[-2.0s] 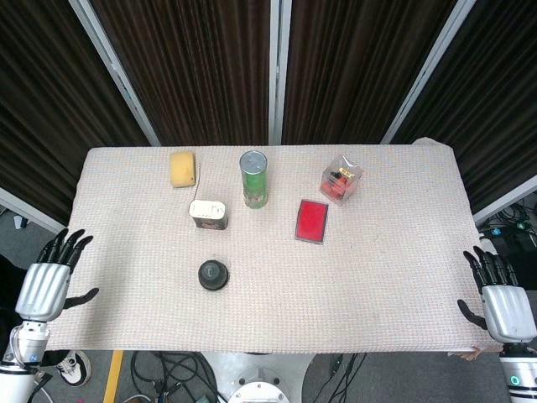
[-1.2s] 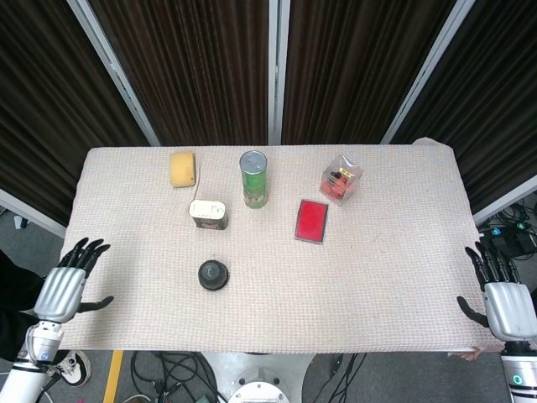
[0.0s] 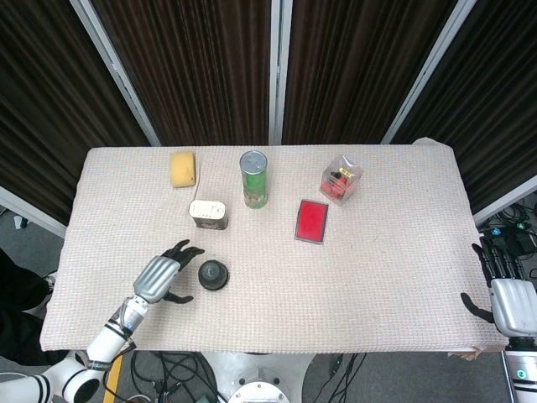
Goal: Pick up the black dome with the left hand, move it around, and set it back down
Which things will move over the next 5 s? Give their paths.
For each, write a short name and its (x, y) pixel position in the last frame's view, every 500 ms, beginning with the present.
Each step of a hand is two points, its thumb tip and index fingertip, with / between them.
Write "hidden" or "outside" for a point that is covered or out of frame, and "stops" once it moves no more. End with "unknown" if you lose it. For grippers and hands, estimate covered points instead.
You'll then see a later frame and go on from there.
black dome: (212, 274) (212, 274) (212, 274) (212, 274) (212, 274) (212, 274) (212, 274) (212, 274) (212, 272) (206, 269) (186, 247)
black round base with dice: (213, 275) (213, 275) (213, 275) (213, 275) (213, 275) (213, 275) (213, 275) (213, 275) (213, 273) (208, 271) (189, 249)
left robot hand: (193, 298)/(205, 251) (206, 299)/(219, 254) (211, 298)/(226, 254) (209, 295)/(225, 252) (212, 293)/(226, 251) (212, 292)/(225, 253) (216, 294)/(228, 254) (216, 293)/(227, 256) (216, 291)/(225, 259) (210, 288)/(219, 257) (193, 268)/(199, 233)

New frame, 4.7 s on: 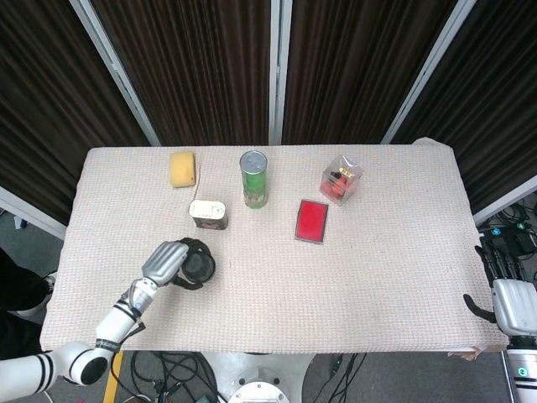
black dome: (196, 265) (176, 231) (158, 200) (158, 220) (162, 230) (187, 248) (159, 212) (190, 249) (180, 242) (185, 234) (164, 199)
black round base with dice: (199, 267) (180, 233) (162, 203) (161, 222) (165, 232) (190, 251) (161, 215) (191, 250) (181, 244) (187, 236) (166, 202)
left robot hand: (202, 285)/(210, 253) (185, 253)/(190, 217) (169, 224)/(172, 185) (168, 242)/(171, 206) (169, 252)/(175, 216) (192, 271)/(201, 234) (168, 233)/(170, 198) (193, 270)/(203, 234) (185, 262)/(191, 228) (191, 256)/(198, 222) (174, 220)/(175, 186)

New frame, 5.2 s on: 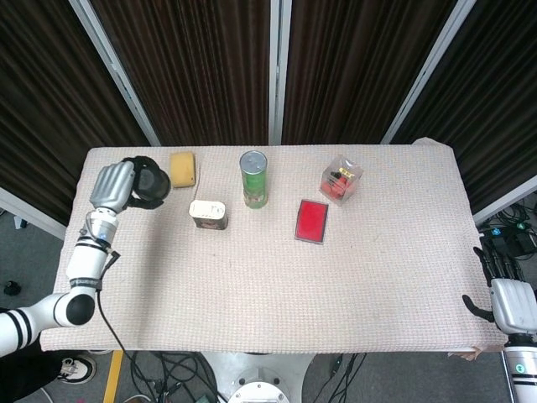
black dome: (149, 182) (229, 278) (161, 190) (182, 216) (158, 193) (208, 268) (166, 209) (192, 230) (213, 239) (229, 263) (199, 232)
black round base with dice: (152, 186) (231, 280) (162, 193) (183, 219) (160, 197) (210, 270) (168, 213) (194, 233) (215, 241) (231, 265) (201, 235)
left robot hand: (162, 202)/(159, 169) (230, 301)/(246, 263) (171, 210)/(171, 177) (188, 237)/(194, 203) (168, 213)/(167, 180) (208, 289)/(224, 255) (175, 230)/(176, 197) (199, 251)/(205, 217) (218, 262)/(228, 225) (232, 287)/(246, 249) (207, 254)/(211, 218)

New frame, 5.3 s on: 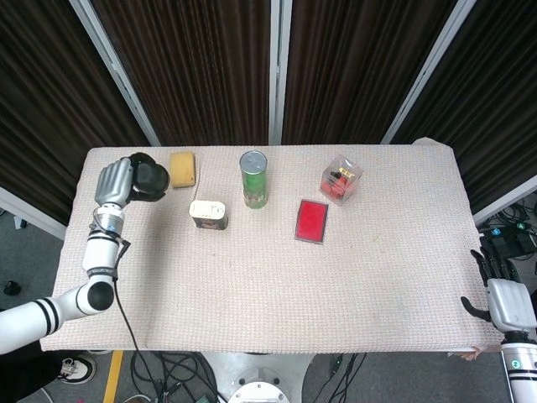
black dome: (148, 176) (206, 276) (209, 261) (207, 256) (209, 260) (210, 261) (211, 262) (211, 261) (208, 256) (183, 244) (175, 240)
black round base with dice: (151, 181) (207, 278) (211, 263) (209, 258) (210, 261) stops
left robot hand: (164, 195)/(154, 162) (211, 298)/(218, 262) (215, 280)/(219, 249) (213, 275)/(217, 243) (213, 278)/(219, 242) (212, 280)/(220, 242) (210, 280)/(219, 240) (208, 278)/(218, 238) (205, 274)/(214, 234) (184, 260)/(187, 222) (171, 253)/(173, 211)

